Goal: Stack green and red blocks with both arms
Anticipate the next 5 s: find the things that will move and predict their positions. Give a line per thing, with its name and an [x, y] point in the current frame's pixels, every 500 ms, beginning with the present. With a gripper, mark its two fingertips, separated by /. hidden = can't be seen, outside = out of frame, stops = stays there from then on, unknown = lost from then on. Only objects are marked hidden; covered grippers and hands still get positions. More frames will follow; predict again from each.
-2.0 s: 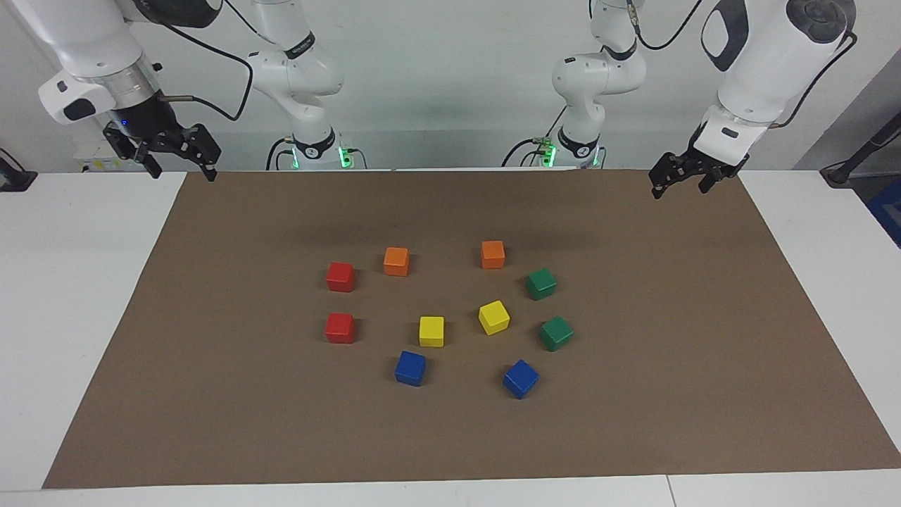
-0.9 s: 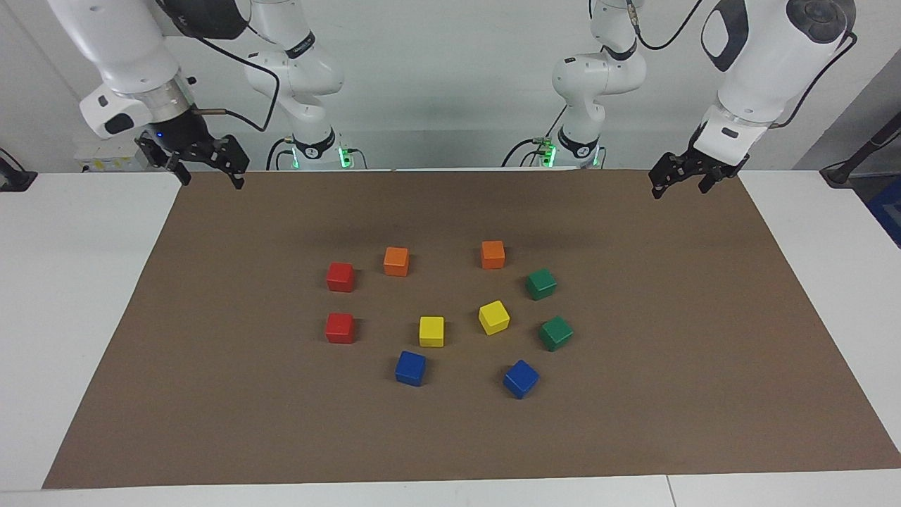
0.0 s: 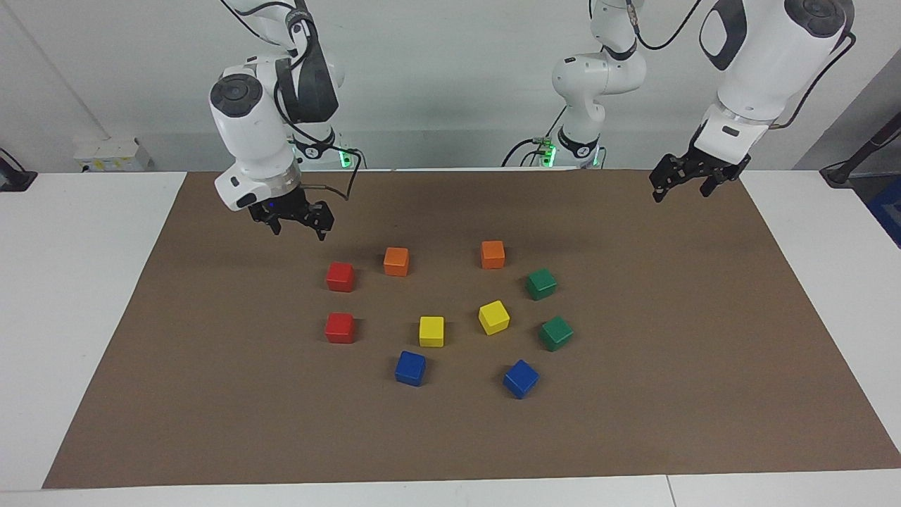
red block: [341, 277] [341, 277] [341, 277] [341, 277] [341, 277] [341, 277] [341, 277] [339, 277] [322, 280] [273, 289] [252, 301]
green block: [541, 283] [541, 283] [541, 283] [541, 283] [541, 283] [541, 283] [541, 283] [544, 284] [571, 286] [650, 290] [667, 297]
robot's left gripper: [660, 198]/[703, 192] [653, 205]/[696, 201] [596, 244]/[638, 241] [552, 272]/[590, 264] [538, 281]/[573, 270] [527, 284]/[559, 271] [526, 285]/[557, 272] [522, 288]/[551, 276] [556, 288]/[575, 282] [643, 291]/[666, 290] [656, 296]/[678, 295]
robot's right gripper: [280, 232]/[321, 238] [301, 256]/[339, 262] [311, 271]/[349, 277] [317, 278]/[354, 284] [324, 271]/[360, 277] [323, 269]/[359, 275] [321, 270]/[356, 276] [318, 271]/[351, 278] [326, 275]/[346, 279] [272, 287]/[294, 288] [237, 299]/[260, 299]

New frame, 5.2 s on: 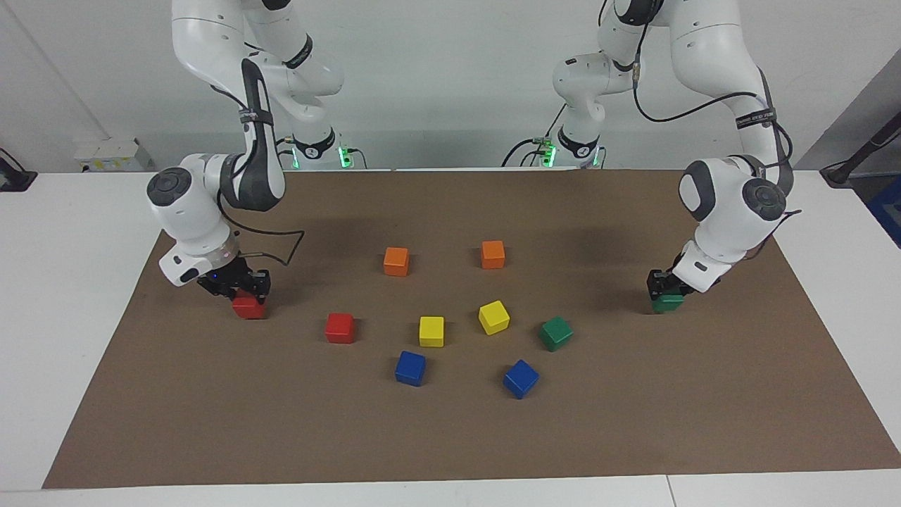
robot's left gripper: [655, 297]/[677, 296] [649, 301]/[670, 299] [644, 303]/[665, 301] [643, 303]/[675, 300] [611, 307]/[646, 297] [565, 325]/[596, 308] [555, 342]/[585, 322] [545, 344]/[574, 323] [543, 345]/[572, 324] [543, 345]/[571, 326] [553, 341]/[570, 330]
robot's right gripper: [238, 302]/[261, 302] [239, 305]/[262, 304] [239, 306]/[262, 306] [241, 307]/[263, 307] [230, 308]/[270, 307] [266, 301]/[310, 301] [304, 317]/[347, 319] [311, 330]/[353, 332] [313, 334]/[354, 336] stops

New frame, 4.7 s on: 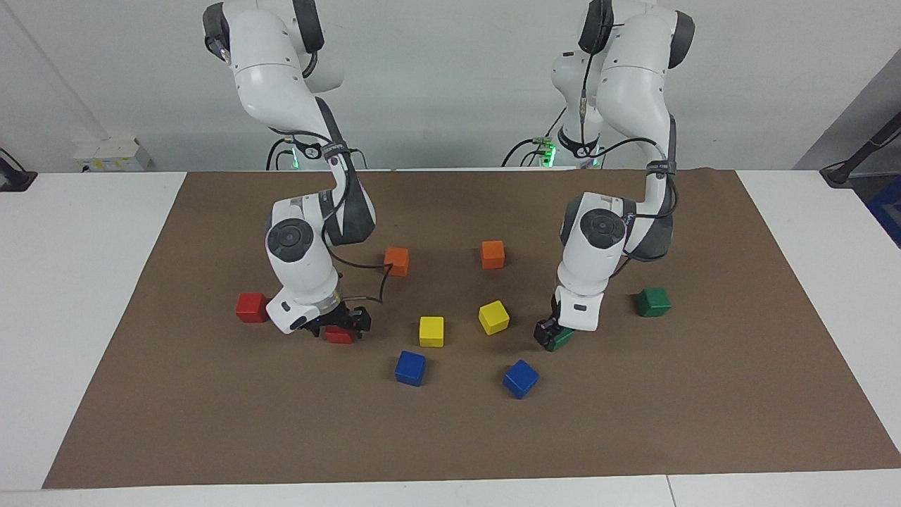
red block: [339, 328] [339, 328] [326, 320] [263, 310] [245, 301] [242, 291] [232, 290] [230, 290] [233, 294] stops
green block: [558, 332] [574, 323] [657, 294] [671, 292] [670, 291] [672, 290] [668, 289] stops
robot's left gripper: [546, 345]/[570, 329] [565, 334]/[584, 323] [650, 303]/[673, 299] [656, 297]/[679, 297] [659, 299]/[681, 299] [659, 296]/[681, 297] [654, 296]/[676, 295] [653, 296]/[675, 295] [653, 295]/[674, 294] [653, 295]/[674, 294] [646, 293]/[683, 292]
robot's right gripper: [318, 334]/[357, 335] [329, 334]/[352, 335] [312, 325]/[336, 326] [251, 313]/[276, 316] [232, 298]/[257, 301] [237, 295]/[260, 297] [223, 297]/[247, 299] [223, 297]/[246, 299] [226, 301]/[249, 303] stops

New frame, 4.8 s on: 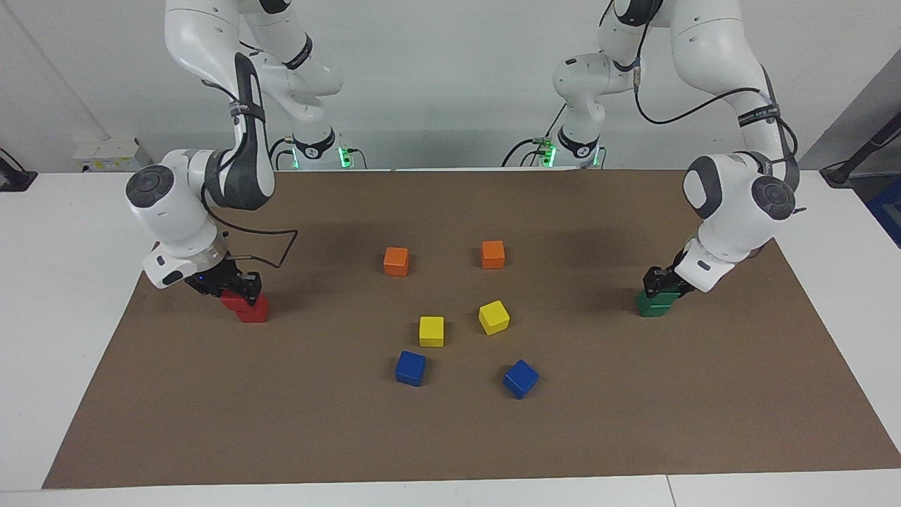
robot's left gripper: [649, 294]/[679, 293] [651, 291]/[689, 290] [667, 254]/[708, 253] [672, 228]/[714, 227] [671, 211]/[715, 211] [667, 210]/[712, 210] [665, 208]/[710, 209] [666, 208]/[711, 209] [671, 205]/[717, 206] stops
robot's right gripper: [230, 302]/[253, 303] [232, 304]/[256, 305] [234, 303]/[257, 304] [234, 303]/[257, 304] [234, 303]/[257, 304] [234, 303]/[257, 304] [224, 300]/[263, 302] [223, 302]/[264, 304] [219, 266]/[264, 267] [204, 218]/[253, 219] [198, 186]/[249, 187]

